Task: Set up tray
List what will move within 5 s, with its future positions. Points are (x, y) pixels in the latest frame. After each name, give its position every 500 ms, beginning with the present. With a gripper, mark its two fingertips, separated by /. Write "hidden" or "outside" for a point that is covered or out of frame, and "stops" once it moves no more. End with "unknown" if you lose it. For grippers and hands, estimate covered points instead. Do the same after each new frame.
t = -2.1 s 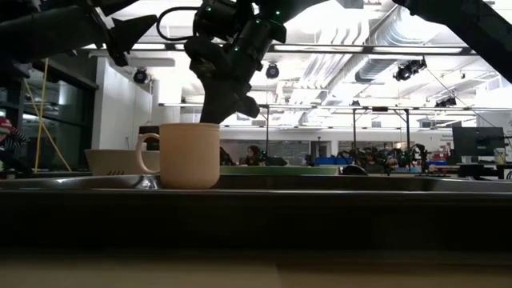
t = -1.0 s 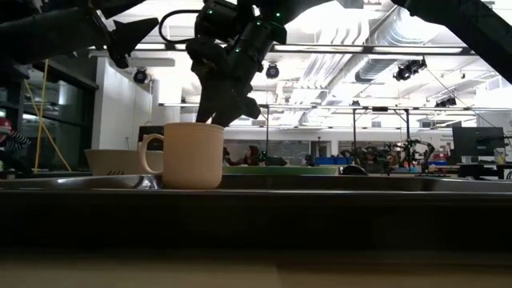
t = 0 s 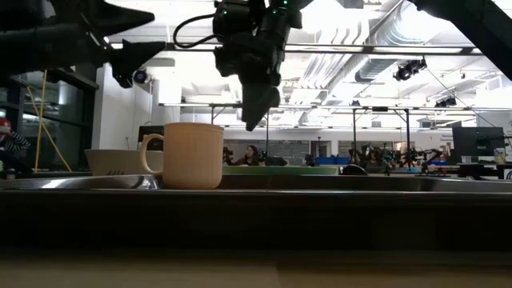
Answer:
robot's left gripper: (166, 46)/(153, 17) (167, 60)/(157, 33) (168, 66)/(160, 40) (168, 69)/(161, 44) (168, 72)/(163, 48) (166, 95)/(163, 73) (163, 94)/(150, 70) (154, 84)/(136, 64) (136, 73)/(114, 52) (131, 72)/(109, 53) (131, 72)/(110, 53)
robot's right gripper: (247, 121)/(250, 128) (257, 103)/(260, 107) (281, 83)/(283, 86) (301, 108)/(300, 110) (332, 128)/(328, 129) (320, 131)/(316, 130) (320, 131)/(316, 130) (319, 131)/(315, 130) (321, 145)/(316, 144) (324, 155)/(318, 154) (333, 168)/(326, 165)

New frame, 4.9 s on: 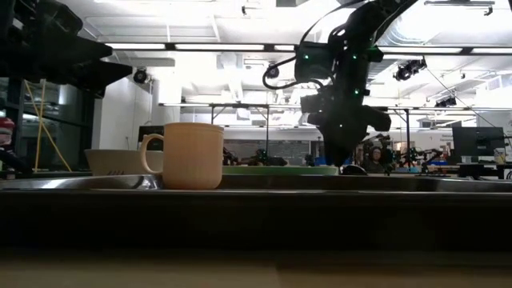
green plate: (278, 171) (278, 171) (278, 171) (283, 171) (291, 167) (297, 157) (309, 142) (321, 128) (325, 129) (329, 130) (332, 133)
robot's right gripper: (336, 168)/(329, 166) (331, 179)/(323, 176) (320, 183)/(316, 181) (316, 181)/(316, 181) (316, 173)/(316, 173) (311, 153)/(311, 153) (322, 130)/(322, 130) (349, 109)/(349, 110) (368, 91)/(368, 91) (346, 105)/(346, 105) (322, 105)/(322, 105)

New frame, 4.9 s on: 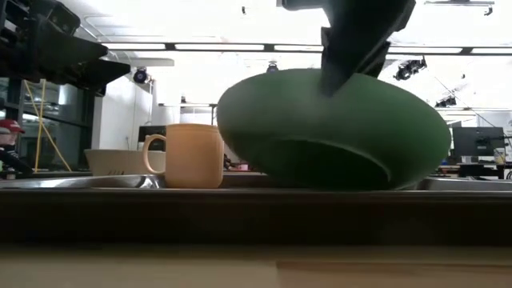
green plate: (333, 130) (328, 144) (323, 147) (322, 170) stops
robot's right gripper: (321, 93)/(321, 93) (315, 117)/(315, 117) (303, 120)/(303, 121) (274, 100)/(280, 122) (255, 64)/(260, 91) (289, 45)/(290, 54) (353, 28)/(353, 33) (379, 6)/(378, 11) outside (413, 11)/(412, 17) (417, 40)/(415, 47)

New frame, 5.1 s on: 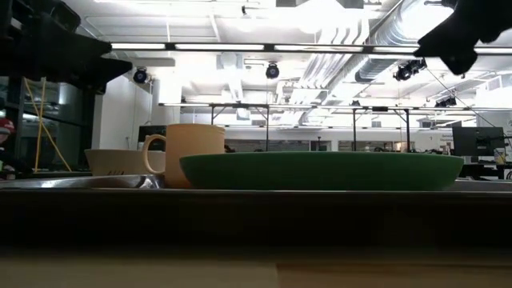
robot's left gripper: (131, 67)/(109, 49) (138, 64)/(130, 39) (133, 62)/(126, 39) (125, 73)/(123, 57) (124, 77)/(124, 69) (127, 109)/(130, 103) (128, 128)/(130, 118) (128, 143)/(130, 132) (127, 153)/(129, 143) (133, 153)/(135, 146) (133, 153)/(135, 146)
robot's right gripper: (417, 47)/(415, 54) (412, 68)/(410, 75) (409, 80)/(407, 88) (409, 84)/(406, 91) (409, 84)/(406, 91) (410, 83)/(407, 91) (410, 83)/(407, 91) stops

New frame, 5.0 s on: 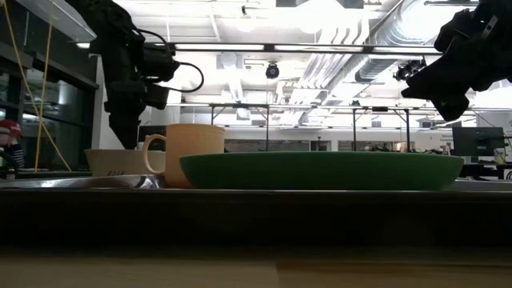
white bowl: (126, 164) (126, 164) (126, 164) (126, 164) (126, 164) (126, 164) (126, 164) (124, 162) (136, 133) (158, 83) (169, 54)
robot's left gripper: (133, 153)/(135, 146) (139, 152)/(142, 145) (140, 152)/(141, 147) (140, 152)/(142, 148) (141, 159)/(145, 155) (141, 167)/(146, 164) (142, 166)/(145, 165) (137, 164)/(138, 164) (144, 130)/(144, 130) (165, 73)/(165, 73) (177, 39)/(177, 39)

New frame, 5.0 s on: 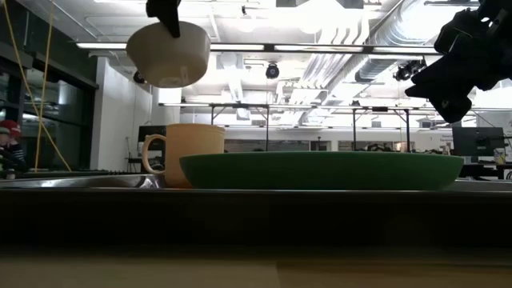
white bowl: (169, 54) (179, 59) (206, 43) (226, 29) (244, 38) (263, 48) (284, 47) (303, 50) (311, 58) (298, 88) (305, 92)
robot's left gripper: (177, 39)/(177, 39) (184, 41)/(184, 41) (217, 9)/(217, 9) (218, 2)/(218, 2) (252, 11)/(252, 11) (282, 8)/(283, 8) (300, 15)/(300, 15) (320, 3)/(320, 2) (341, 9)/(341, 9) (322, 60)/(322, 60) (335, 53)/(336, 52)
robot's right gripper: (411, 82)/(408, 90) (413, 82)/(409, 90) (413, 82)/(409, 90) (414, 85)/(410, 93) (413, 79)/(409, 87) (420, 48)/(414, 57) (429, 39)/(422, 49) (431, 43)/(423, 52) (434, 45)/(426, 54) stops

